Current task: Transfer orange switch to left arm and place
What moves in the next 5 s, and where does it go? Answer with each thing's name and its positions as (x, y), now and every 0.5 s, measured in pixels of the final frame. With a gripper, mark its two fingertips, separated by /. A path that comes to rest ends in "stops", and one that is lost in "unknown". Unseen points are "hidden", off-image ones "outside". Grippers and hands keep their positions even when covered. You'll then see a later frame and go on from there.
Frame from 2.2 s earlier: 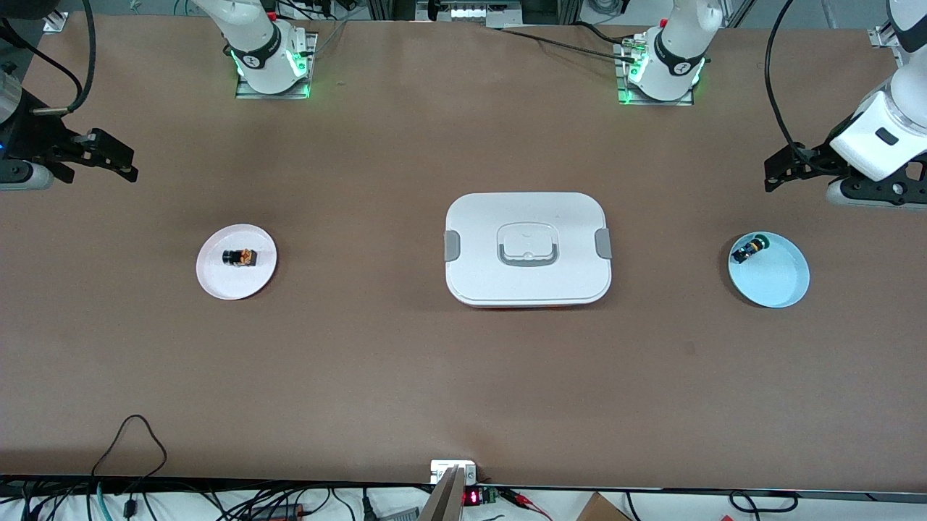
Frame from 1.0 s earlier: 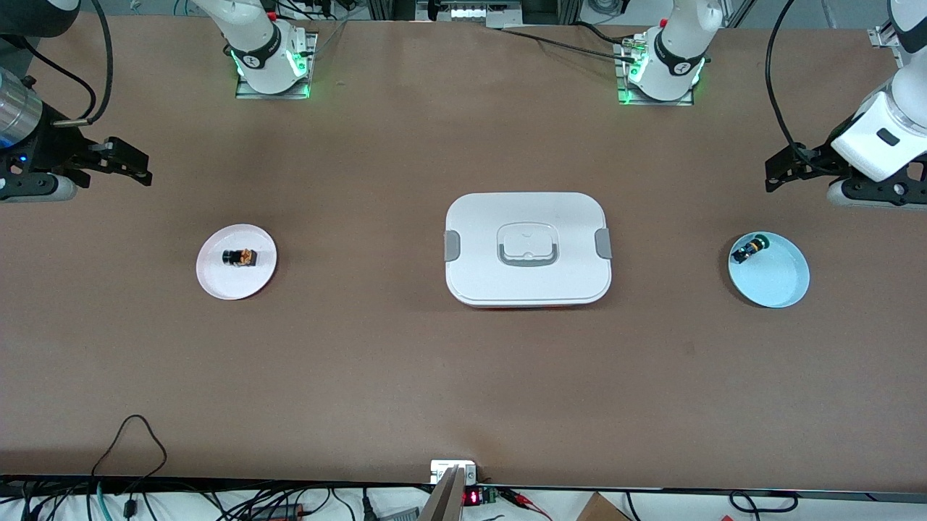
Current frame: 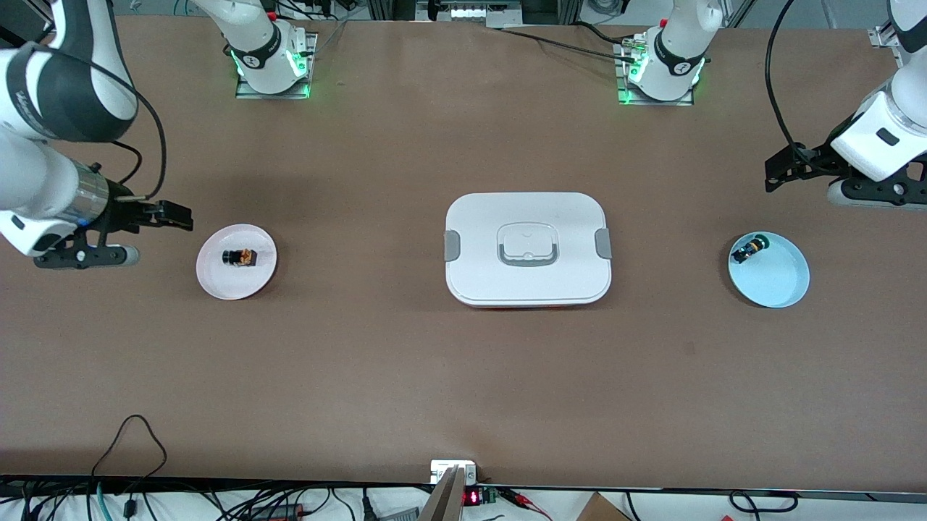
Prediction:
orange and black switch: (239, 258) (239, 258) (239, 258) (239, 258) (239, 258) (239, 258) (239, 258) (243, 258) (249, 258) (249, 245) (264, 228)
robot's right gripper: (139, 227)/(188, 225) (180, 254)/(223, 253) (196, 258)/(236, 258) (205, 258)/(244, 256) (213, 263)/(251, 260) (220, 261)/(257, 258) (224, 257)/(259, 255) (228, 263)/(257, 260) (238, 262)/(268, 258) (230, 251)/(263, 244) (244, 249)/(274, 231)

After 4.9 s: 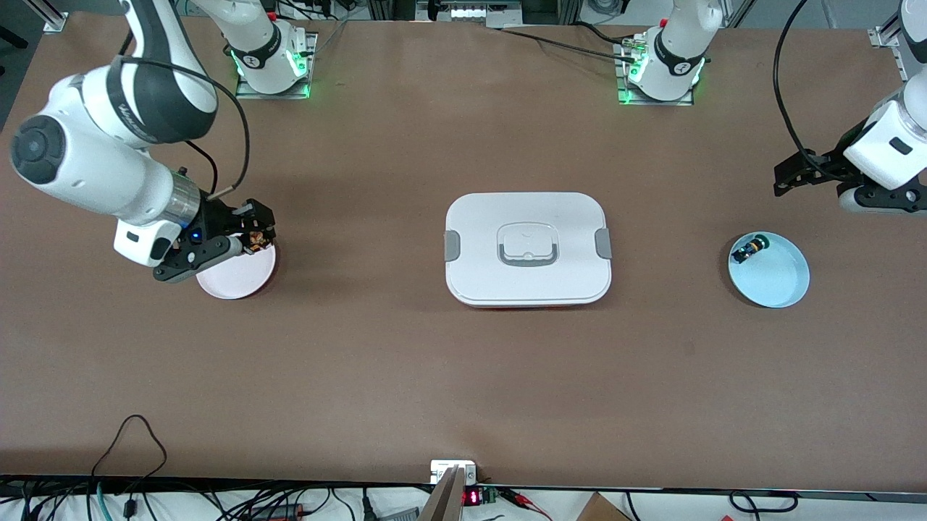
orange and black switch: (253, 236) (291, 207) (330, 176) (364, 179) (402, 188) (445, 189) (478, 174) (489, 172) (489, 177) stops
robot's left gripper: (777, 191)/(835, 193) (780, 193)/(837, 195) (778, 193)/(836, 195) (778, 193)/(835, 195) (775, 193)/(833, 196) (716, 174)/(757, 183) (674, 151)/(681, 167) (582, 169)/(571, 183) (519, 173)/(513, 186) (494, 166)/(492, 179) (487, 169)/(486, 175)
robot's right gripper: (239, 249)/(271, 234) (273, 238)/(298, 207) (333, 193)/(342, 148) (379, 192)/(374, 149) (415, 206)/(408, 163) (458, 215)/(458, 170) (493, 196)/(493, 151) (495, 204)/(497, 160) stops

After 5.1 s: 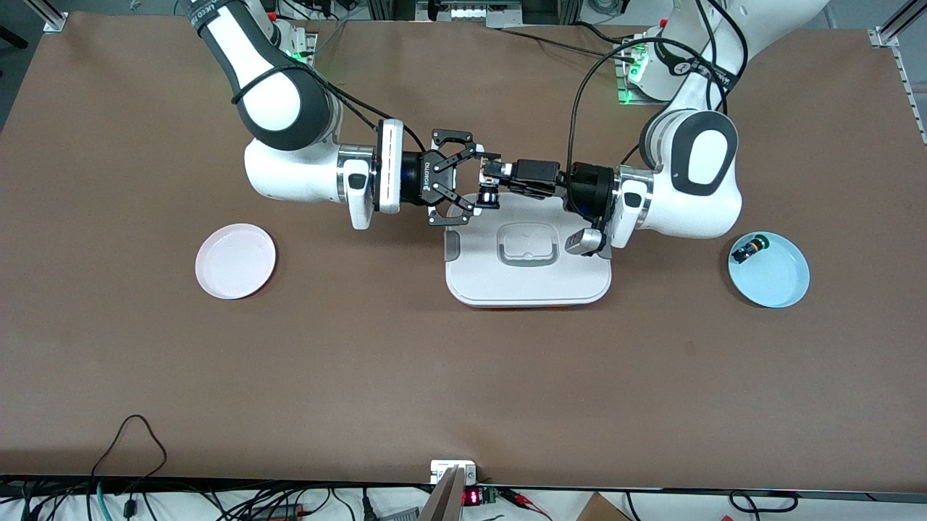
orange and black switch: (490, 182) (492, 182) (518, 185) (602, 208) (674, 227) hidden hidden (780, 271) (774, 275) stops
robot's left gripper: (487, 169)/(486, 175) (490, 171)/(489, 177) (517, 173)/(519, 182) (603, 192)/(613, 205) (684, 214)/(698, 229) (757, 237)/(767, 255) (796, 259)/(800, 277) (784, 262)/(788, 278) (779, 265)/(783, 282) (787, 259)/(794, 294) (804, 241)/(817, 283)
robot's right gripper: (499, 203)/(501, 159) (493, 211)/(496, 153) (472, 225)/(478, 167) (419, 234)/(423, 179) (337, 232)/(337, 181) (295, 226)/(304, 183) (252, 217)/(282, 199) (197, 201)/(244, 194) (99, 214)/(158, 215) (93, 211)/(151, 210) (93, 195)/(148, 193)

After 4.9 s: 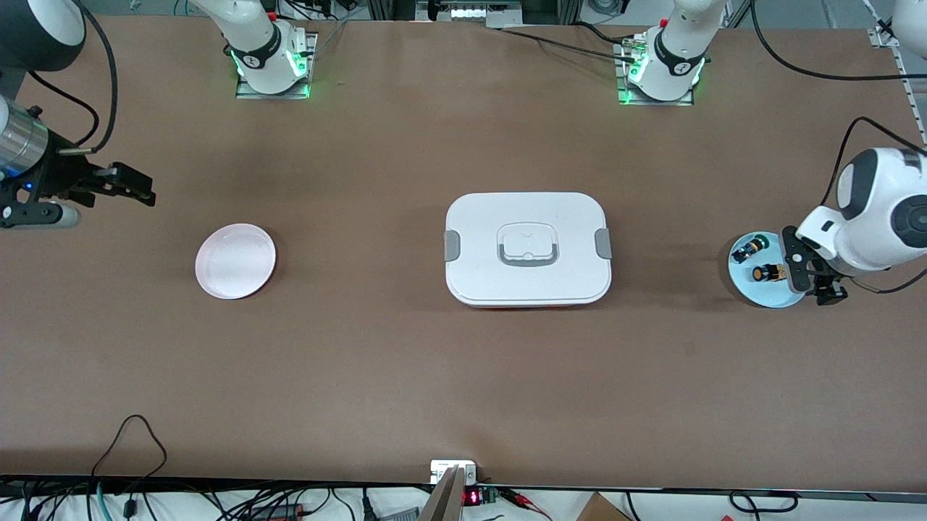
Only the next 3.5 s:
robot's left gripper: (801, 250)/(811, 290) (798, 220)/(826, 262) (764, 208)/(812, 234) (755, 224)/(810, 231) (762, 201)/(820, 206) (758, 196)/(816, 201) stops

